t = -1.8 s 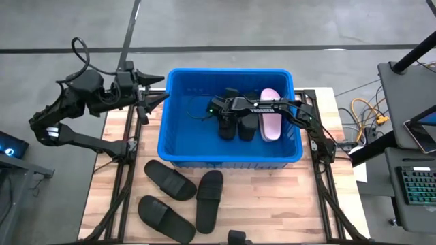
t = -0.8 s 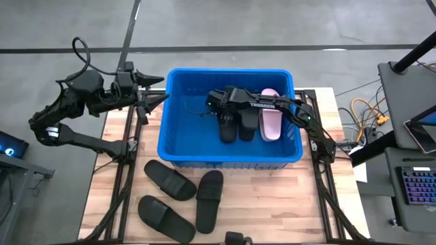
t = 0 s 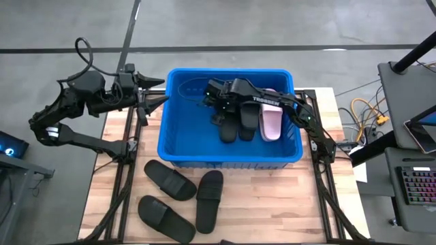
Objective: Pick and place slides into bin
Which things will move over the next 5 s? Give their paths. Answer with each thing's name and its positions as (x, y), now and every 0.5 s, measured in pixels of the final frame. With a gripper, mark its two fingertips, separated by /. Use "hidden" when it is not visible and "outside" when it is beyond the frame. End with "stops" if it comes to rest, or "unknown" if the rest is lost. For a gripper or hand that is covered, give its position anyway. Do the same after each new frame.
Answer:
black slide sandal: (209, 201) (209, 201) (209, 201) (209, 201) (209, 201) (209, 201) (209, 201) (208, 199) (213, 204) (191, 197) (202, 149)
robot's left gripper: (165, 82)/(169, 96) (162, 78)/(166, 93) (154, 82)/(156, 98) (146, 90)/(147, 105) (136, 89)/(136, 103) (138, 90)/(139, 105) (144, 91)/(145, 106) (141, 91)/(142, 105) (137, 91)/(137, 105) (135, 90)/(135, 105) (134, 91)/(134, 105)
robot's right gripper: (215, 117)/(220, 105) (199, 121)/(204, 110) (175, 133)/(179, 119) (183, 163)/(187, 146) (204, 192)/(208, 177) (209, 212)/(210, 199) (210, 202)/(209, 192) (209, 193)/(209, 186) (213, 193)/(213, 193) (194, 179)/(194, 179) (209, 128)/(209, 128)

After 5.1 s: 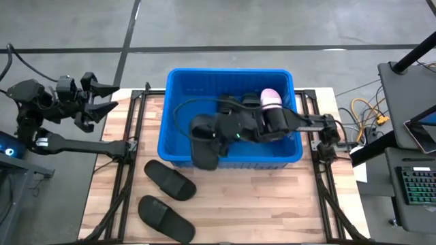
black slide sandal: (204, 142) (209, 117) (220, 108) (225, 109) (227, 110) (228, 111) stops
robot's left gripper: (134, 91)/(134, 105) (134, 89)/(135, 102) (135, 81)/(138, 93) (150, 76)/(154, 88) (150, 75)/(154, 87) (150, 75)/(154, 87) (151, 75)/(155, 87) (152, 76)/(157, 88) (152, 76)/(157, 88) (156, 77)/(160, 89) (156, 77)/(161, 90)
robot's right gripper: (210, 124)/(210, 124) (213, 105)/(213, 105) (223, 94)/(223, 94) (227, 99)/(227, 99) (229, 99)/(229, 99) (233, 103)/(233, 101) (234, 107)/(234, 99) (234, 104)/(233, 95) (234, 102)/(235, 93) (222, 92)/(224, 83) (200, 94)/(200, 84)

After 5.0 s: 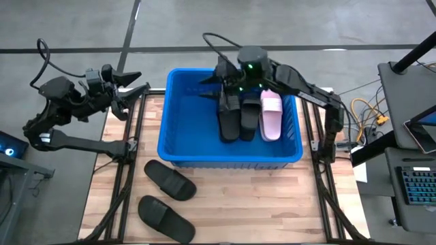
robot's left gripper: (156, 77)/(160, 90) (154, 93)/(152, 107) (156, 107)/(148, 120) (180, 93)/(179, 106) (218, 96)/(217, 111) (215, 133)/(216, 142) (183, 186)/(192, 192) (167, 213)/(178, 221) (155, 222)/(166, 229) (148, 213)/(160, 217) (146, 210)/(158, 214)
robot's right gripper: (199, 94)/(200, 84) (203, 99)/(208, 88) (228, 114)/(236, 104) (256, 137)/(257, 129) (293, 122)/(293, 120) (292, 119)/(292, 118) (292, 113)/(293, 111) stops

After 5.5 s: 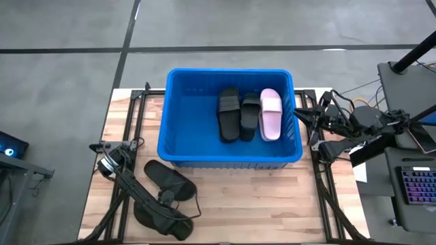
black slide sandal: (163, 219) (170, 224) (206, 210) (230, 148) (221, 118) (202, 105) (200, 114) (201, 115) (202, 113) (203, 116) (205, 119)
robot's left gripper: (151, 211)/(153, 212) (163, 214)/(163, 214) (201, 190)/(201, 190) (226, 127)/(226, 127) (215, 99)/(215, 99) (197, 90)/(197, 90) (198, 98)/(198, 98) (198, 100)/(198, 100) (201, 101)/(201, 101) (203, 100)/(204, 101) (206, 104)/(209, 113)
robot's right gripper: (292, 112)/(293, 110) (292, 112)/(293, 110) (292, 112)/(293, 110) (292, 112)/(293, 110) (297, 103)/(298, 101) (304, 93)/(304, 91) (307, 89)/(308, 88) stops

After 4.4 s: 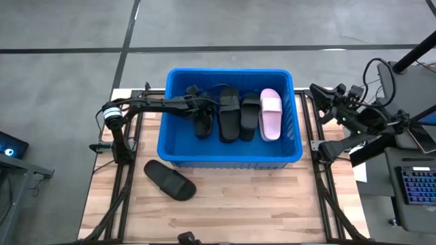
robot's left gripper: (203, 101)/(203, 101) (206, 104)/(209, 111) (203, 107)/(207, 119) (207, 109)/(211, 121) (204, 112)/(208, 125) (205, 131)/(210, 139) (199, 177)/(209, 183) (182, 191)/(195, 199) (165, 176)/(179, 185) (175, 183)/(188, 191) (175, 189)/(188, 197)
robot's right gripper: (309, 87)/(310, 86) (309, 87)/(310, 86) (309, 87)/(310, 86) (309, 87)/(310, 86) (309, 87)/(310, 86) (312, 84)/(314, 82) (320, 78)/(321, 76) (320, 78)/(322, 76) (320, 78)/(321, 77) (316, 82)/(317, 80) (316, 82)/(317, 80)

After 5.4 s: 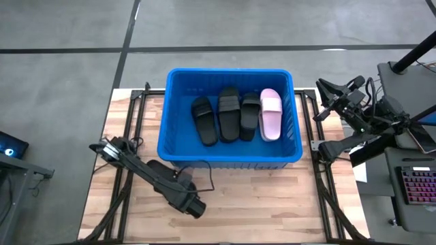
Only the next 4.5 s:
black slide sandal: (171, 180) (166, 176) (164, 176) (162, 175) (167, 179) (176, 187) (232, 200) (242, 137) (230, 108) (208, 108)
robot's left gripper: (169, 188)/(182, 196) (160, 185)/(173, 191) (154, 182)/(167, 188) (153, 182)/(162, 186) (158, 185)/(159, 185) (175, 199)/(175, 199) (219, 200)/(219, 200) (237, 141)/(237, 141) (220, 106)/(220, 106) (198, 106)/(198, 106)
robot's right gripper: (316, 81)/(317, 80) (316, 81)/(317, 80) (316, 81)/(317, 80) (316, 81)/(317, 80) (316, 81)/(317, 80) (316, 81)/(317, 80) (316, 81)/(317, 80) (316, 81)/(317, 80) (321, 77)/(323, 76) (325, 74)/(327, 72)

